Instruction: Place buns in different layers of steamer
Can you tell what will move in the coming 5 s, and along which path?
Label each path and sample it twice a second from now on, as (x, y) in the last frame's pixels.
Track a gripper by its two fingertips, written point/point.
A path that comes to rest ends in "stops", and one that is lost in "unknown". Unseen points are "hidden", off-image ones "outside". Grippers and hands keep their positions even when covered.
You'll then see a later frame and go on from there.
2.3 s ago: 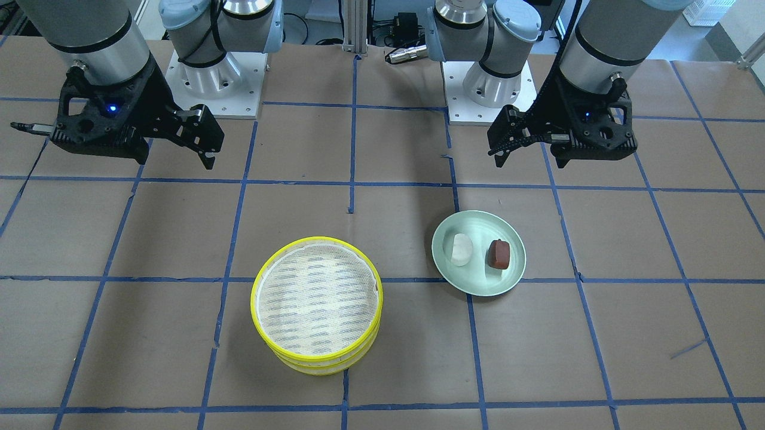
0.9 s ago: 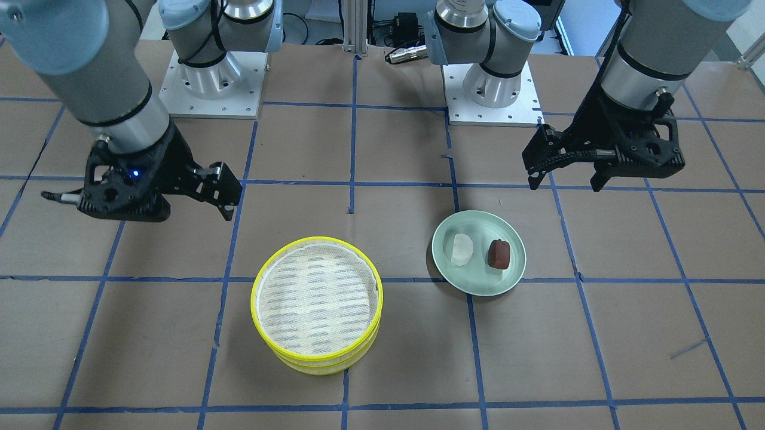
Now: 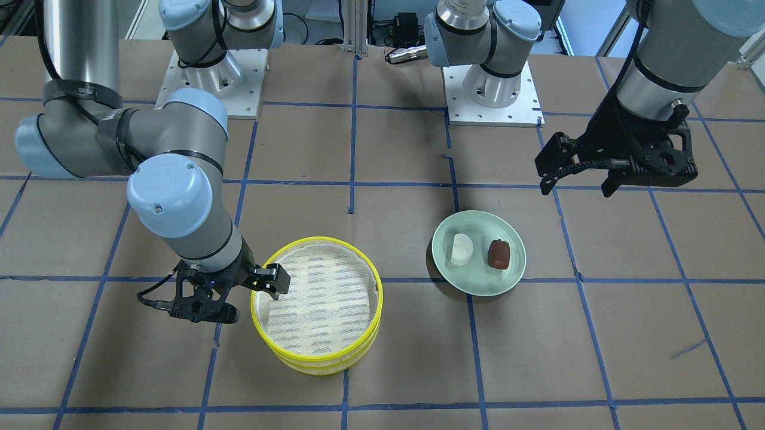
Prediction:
yellow-rimmed steamer layer: (317, 301) (317, 301) (305, 299) (281, 294) (187, 266) (125, 253) (104, 259) (83, 265) (74, 268) stops
yellow-rimmed steamer layer: (317, 315) (317, 315) (308, 317) (299, 319) stops
white bun: (460, 248) (460, 248) (460, 248) (460, 248) hidden hidden hidden (387, 241) (363, 256) (320, 281) (299, 291)
robot's left gripper: (600, 193)/(544, 191) (578, 206)/(527, 204) (559, 229)/(512, 228) (515, 227)/(474, 230) (486, 239)/(447, 245) (482, 251)/(445, 255) (463, 253)/(456, 254) (430, 244)/(428, 244) (353, 248)/(350, 247) (319, 277)/(317, 277) (335, 283)/(305, 279)
robot's right gripper: (275, 294)/(225, 289) (270, 299)/(235, 295) (241, 299)/(233, 298) (229, 282)/(223, 281) (143, 253)/(137, 252) (26, 254)/(20, 255) (4, 272)/outside stops

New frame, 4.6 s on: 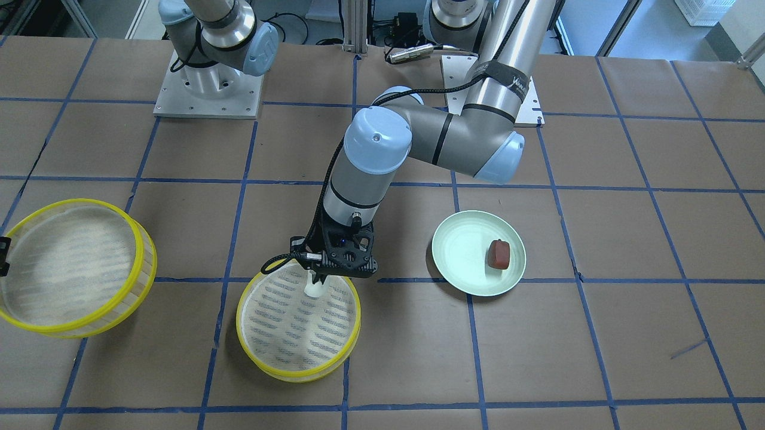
yellow-rimmed steamer layer: (74, 268) (74, 267) (74, 266) (128, 275) (204, 288) (280, 300) (294, 305) stops
white bun: (314, 284) (297, 292) (279, 299) hidden hidden hidden hidden hidden hidden hidden hidden
brown bun: (500, 253) (500, 253) (500, 253) (500, 253) (500, 253) (500, 253) (499, 255) (485, 256) (467, 257) (455, 256) (450, 255)
robot's left gripper: (319, 279)/(316, 279) (342, 284)/(305, 278) (379, 292)/(328, 284) (469, 282)/(422, 275) (507, 255)/(465, 253) (519, 255)/(477, 253) (509, 263)/(483, 261) (506, 268)/(502, 268) (476, 263)/(472, 263) (452, 260)/(448, 261) (453, 260)/(449, 260)
robot's right gripper: (4, 270)/outside (3, 270)/outside (2, 269)/outside (40, 269)/(34, 269) (170, 267)/(165, 266) (227, 285)/(223, 284) (238, 291)/(233, 290) stops

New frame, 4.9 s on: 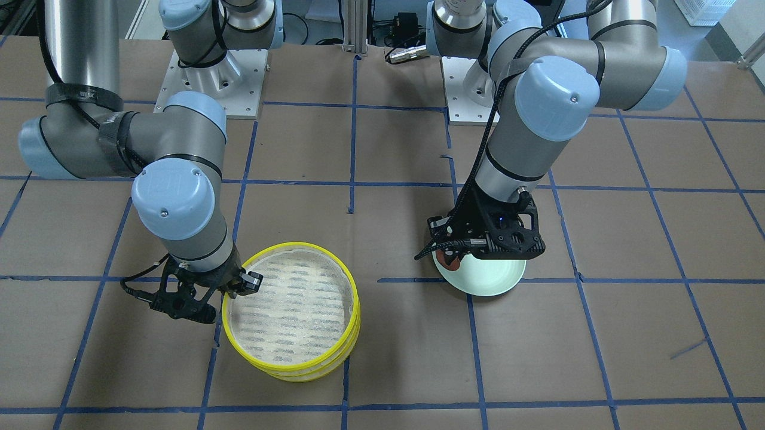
brown bun: (449, 256) (451, 254) (448, 249) (445, 243) (442, 241) (438, 240) (423, 243) (400, 249) (354, 263) (320, 275) (326, 279)
robot's left gripper: (452, 260)/(448, 260) (454, 259)/(450, 259) (460, 259)/(456, 259) (453, 247)/(449, 247) (440, 244)/(436, 244) (439, 242)/(435, 242) (438, 244)/(433, 243) (418, 249)/(414, 249) (356, 271)/(352, 271) (314, 289)/(309, 290) (327, 285)/(291, 291)
robot's right gripper: (234, 292)/(229, 291) (234, 292)/(229, 290) (244, 291)/(239, 290) (241, 293)/(236, 291) (237, 292)/(232, 291) (237, 291)/(232, 290) (239, 293)/(216, 287) (200, 236)/(143, 228) (191, 151)/(129, 148) (196, 163)/(136, 160) (198, 165)/(138, 161)

